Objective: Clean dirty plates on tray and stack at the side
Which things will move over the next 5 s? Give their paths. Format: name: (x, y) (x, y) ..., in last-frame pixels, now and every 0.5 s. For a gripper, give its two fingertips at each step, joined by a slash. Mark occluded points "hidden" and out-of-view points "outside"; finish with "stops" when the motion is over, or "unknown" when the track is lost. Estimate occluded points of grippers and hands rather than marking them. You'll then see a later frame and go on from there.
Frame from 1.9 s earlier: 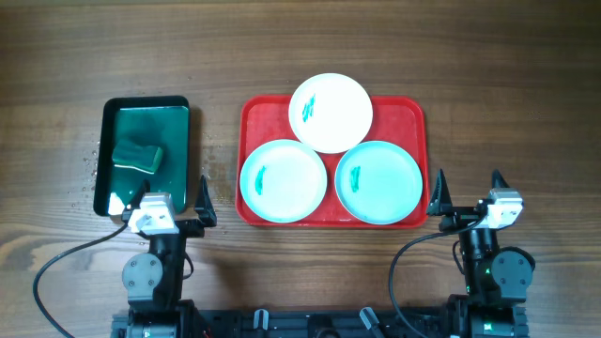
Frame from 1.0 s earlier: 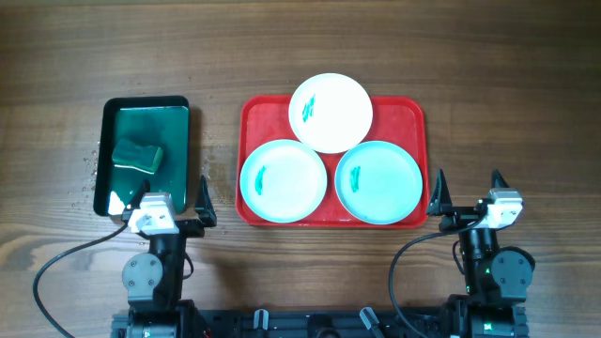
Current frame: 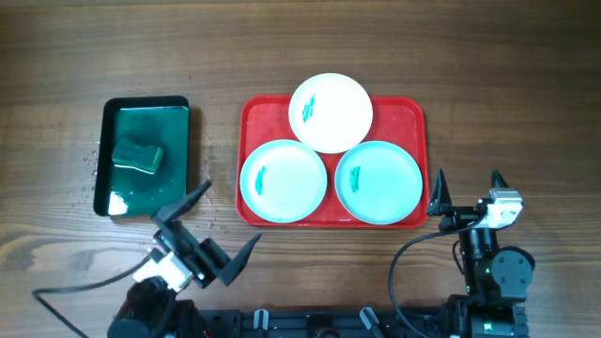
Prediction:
robot's left gripper: (209, 183)/(256, 229) (154, 127)/(209, 133) (127, 109)/(172, 86) (108, 153)/(127, 109) (133, 171)/(149, 138) (150, 166)/(153, 159) (137, 173)/(155, 136) (131, 153)/(132, 152) (146, 174)/(158, 148) (142, 169)/(157, 135) (134, 151)/(134, 150)

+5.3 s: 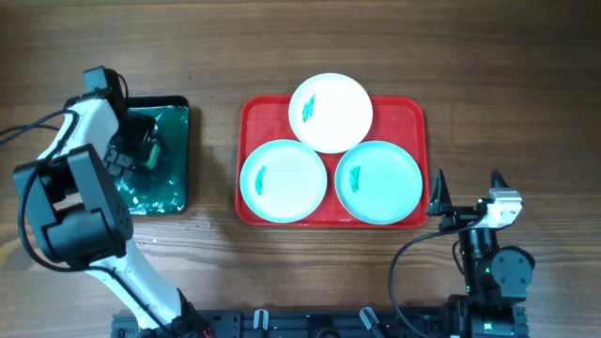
green sponge: (138, 153) (138, 154) (138, 150) (138, 150) (140, 150) (138, 148) (138, 147) (136, 140) (132, 115) (186, 119) (285, 174)
robot's left gripper: (130, 173)/(147, 137) (150, 157)/(153, 151) (127, 153)/(134, 138) (142, 171)/(155, 142) (139, 167)/(156, 130) (142, 152)/(142, 151) (118, 123)/(118, 122) (138, 143)/(138, 143) (142, 155)/(142, 155) (224, 113)/(224, 113) (291, 168)/(292, 168)

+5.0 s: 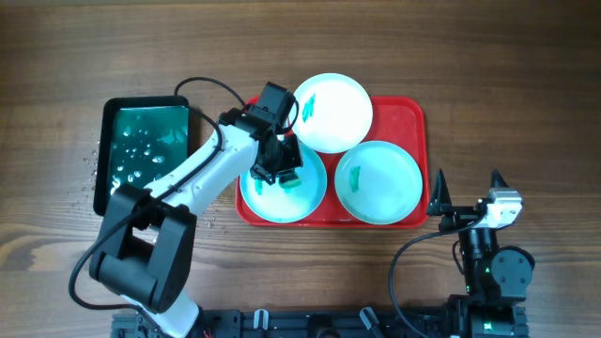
robot's left gripper: (291, 168)/(292, 168) (277, 173)/(294, 169) (179, 136)/(222, 110) (178, 137)/(220, 111) (178, 138)/(220, 111) (178, 138)/(220, 112) (178, 139)/(220, 112) (190, 143)/(217, 126) (236, 151)/(260, 140) (255, 162)/(272, 155) (274, 165)/(282, 161)
robot's right gripper: (441, 171)/(492, 171) (441, 171)/(492, 171) (444, 167)/(497, 167) (442, 183)/(478, 157) (412, 98)/(436, 83) (311, 137)/(328, 135) (314, 167)/(327, 166) (319, 163)/(319, 163) stops

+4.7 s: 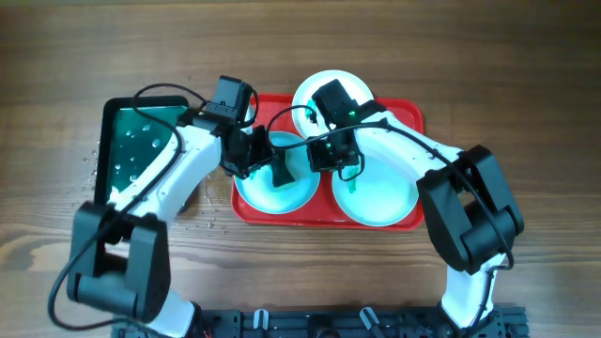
green sponge: (279, 168) (280, 168) (281, 168) (282, 168) (278, 168) (265, 167) (252, 170) (262, 175) (217, 166) (155, 153) (156, 153)
light blue plate: (277, 173) (277, 173) (277, 173) (277, 173) (276, 173) (275, 174) (273, 175) (274, 178) (278, 161) (283, 139) (277, 122)
robot's left gripper: (262, 164)/(277, 157) (277, 164)/(285, 161) (278, 166)/(286, 163) (282, 170)/(282, 170) (287, 150)/(288, 150) (259, 162)/(259, 162) (238, 170)/(238, 170) (267, 170)/(267, 170) (235, 165)/(235, 165) (142, 143)/(142, 142) (143, 145)/(143, 145)
robot's right gripper: (316, 166)/(316, 166) (315, 166)/(316, 166) (315, 166)/(316, 166) (316, 166)/(316, 166) (316, 166)/(316, 166) (314, 168)/(314, 168) (313, 169)/(314, 169) (314, 169)/(314, 169) (312, 170)/(312, 170) (326, 130)/(327, 130) (305, 105)/(305, 105)

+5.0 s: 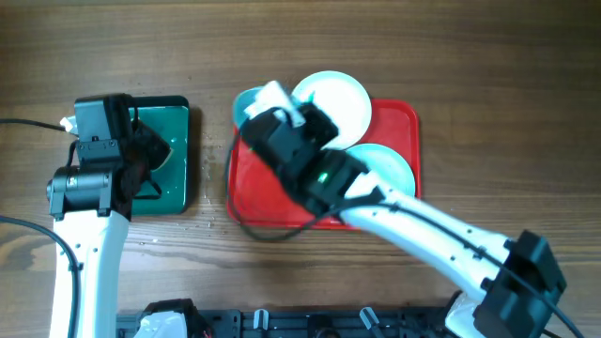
green sponge: (156, 153) (156, 153) (156, 153) (156, 153) (156, 153) (156, 153) (157, 155) (157, 156) (157, 156) (158, 156) (168, 150)
light blue plate: (277, 122) (279, 123) (279, 126) (297, 105) (284, 122) (322, 100) (429, 101) (467, 110) (465, 115) stops
white plate: (330, 111) (330, 111) (330, 111) (330, 111) (330, 111) (330, 111) (330, 111) (330, 111) (330, 111) (325, 111) (298, 133)
robot's right gripper: (305, 105)/(305, 105) (292, 102)/(292, 102) (291, 105)/(292, 105) (291, 92)/(291, 92) (269, 106)/(269, 106) (358, 78)/(358, 77) (510, 103)/(511, 103) (485, 103)/(508, 117) (367, 95)/(390, 99) (360, 111)/(371, 113) (336, 122)/(336, 122)

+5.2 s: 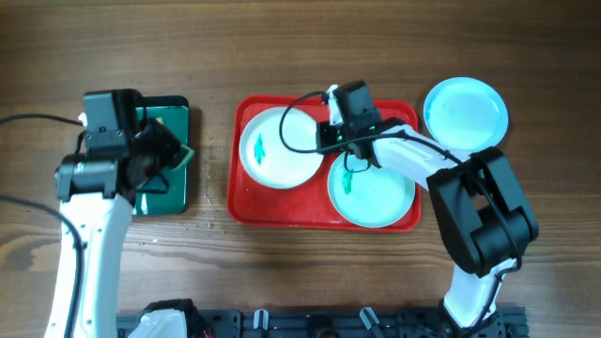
green sponge: (175, 146) (247, 147) (281, 154) (271, 158) (272, 157) (277, 154) (257, 156) hidden hidden hidden hidden
white plate: (282, 147) (283, 153) (288, 153) (288, 153) (289, 153) (289, 154) (291, 150) (298, 127) (296, 101) (302, 84) (310, 69)
robot's left gripper: (165, 144)/(165, 144) (242, 141)/(243, 141) (281, 146)/(281, 146) (252, 157)/(252, 157) (278, 135)/(278, 135) (275, 146)/(276, 146) (238, 135)/(238, 135) (174, 120)/(175, 120) (150, 133)/(150, 133) stops
robot's right gripper: (319, 137)/(319, 137) (320, 142)/(320, 142) (326, 142)/(326, 142) (326, 143)/(327, 143) (326, 143)/(327, 143) (327, 144)/(327, 144) (328, 145)/(328, 144) (349, 104)/(350, 104) (331, 76)/(332, 75) (297, 92)/(297, 91) (297, 92)/(297, 91)

